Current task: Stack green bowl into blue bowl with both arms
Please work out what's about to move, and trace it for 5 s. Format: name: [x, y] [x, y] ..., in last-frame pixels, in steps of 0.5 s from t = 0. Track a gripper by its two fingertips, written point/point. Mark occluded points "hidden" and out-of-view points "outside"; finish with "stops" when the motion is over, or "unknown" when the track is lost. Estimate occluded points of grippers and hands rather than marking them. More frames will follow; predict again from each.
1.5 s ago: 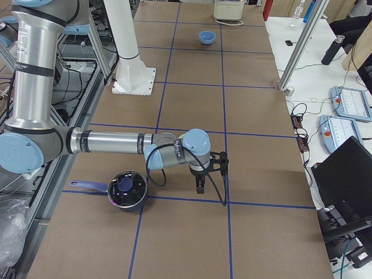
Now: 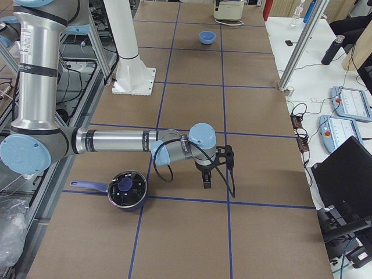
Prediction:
blue bowl: [207, 37] [207, 37] [207, 37] [207, 37] [207, 37] [207, 37] [206, 37] [206, 38] [209, 40] [212, 43] [215, 47]
robot's left gripper: [216, 5]/[215, 10] [214, 16]/[214, 21] [211, 23]/[210, 27] [209, 27]/[209, 31] [207, 29]/[207, 32] [206, 31]/[206, 34] [205, 32]/[205, 34] [205, 33]/[205, 34] [205, 33]/[205, 33] [207, 34]/[207, 34] [211, 44]/[211, 44]
robot's right gripper: [206, 165]/[208, 184] [207, 164]/[208, 183] [210, 162]/[212, 181] [211, 163]/[213, 182] [211, 163]/[213, 182] [210, 163]/[213, 182] [210, 164]/[213, 182] [210, 164]/[213, 183] [211, 164]/[213, 183] [210, 164]/[213, 183] [212, 161]/[215, 180]

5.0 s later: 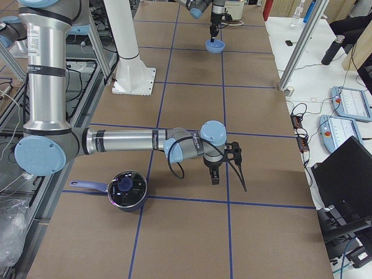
blue bowl: [215, 46] [213, 58] [211, 70] [209, 79] stops
robot's left gripper: [211, 43]/[211, 43] [209, 57]/[209, 57] [207, 69]/[207, 69] [206, 73]/[206, 74] [205, 73]/[206, 75] [209, 67]/[212, 72] [223, 53]/[226, 57] [230, 42]/[232, 45] stops
robot's right gripper: [212, 162]/[214, 180] [213, 156]/[216, 174] [211, 155]/[215, 173] [209, 152]/[214, 169] [208, 148]/[213, 164] [205, 144]/[211, 160] [198, 140]/[204, 156] [194, 150]/[199, 164] [193, 151]/[197, 162] [192, 150]/[196, 161] [191, 151]/[194, 160]

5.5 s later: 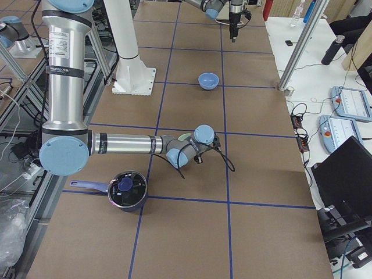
green bowl: [189, 145] [193, 138] [197, 127] [204, 106] [210, 85] [210, 80] [209, 77] [208, 74] [208, 75] stops
robot's left gripper: [230, 40]/[232, 43] [230, 40]/[232, 43] [231, 39]/[232, 42] [231, 38]/[233, 41] [233, 31]/[234, 34] [232, 24]/[233, 29] [231, 21]/[230, 26] stops
robot's right gripper: [192, 153]/[194, 156] [196, 151]/[196, 152] [203, 141]/[203, 142] [214, 122]/[214, 122] [219, 97]/[219, 98] [212, 83]/[212, 84] [208, 79]/[208, 80] [208, 80]/[208, 81] [209, 81]/[209, 82] stops

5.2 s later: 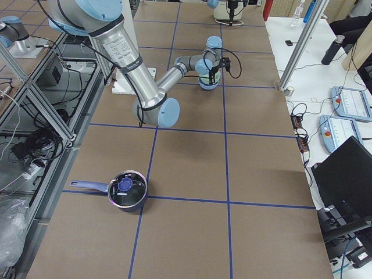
robot's left gripper: [230, 21]/[229, 26] [230, 22]/[229, 26] [230, 22]/[229, 26] [230, 21]/[229, 26] [230, 22]/[229, 26] [230, 22]/[229, 26] [230, 22]/[229, 26] [230, 22]/[229, 27] [230, 22]/[229, 26] [231, 19]/[230, 23] [229, 9]/[228, 14]
robot's right gripper: [211, 83]/[211, 84] [211, 84]/[211, 84] [211, 84]/[211, 84] [210, 84]/[210, 84] [210, 84]/[210, 84] [210, 84]/[210, 85] [210, 81]/[211, 87] [210, 80]/[211, 87] [213, 74]/[216, 86] [219, 79]/[221, 91] [229, 90]/[230, 104]

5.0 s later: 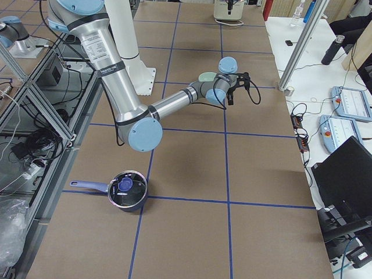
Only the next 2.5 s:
robot's left gripper: [230, 10]/[228, 15] [225, 3]/[223, 7] outside/[219, 0] outside/[216, 1] stops
robot's right gripper: [228, 89]/[230, 103] [224, 101]/[225, 115] [213, 125]/[215, 140] [208, 157]/[212, 175] [206, 169]/[209, 188] [206, 169]/[209, 189]

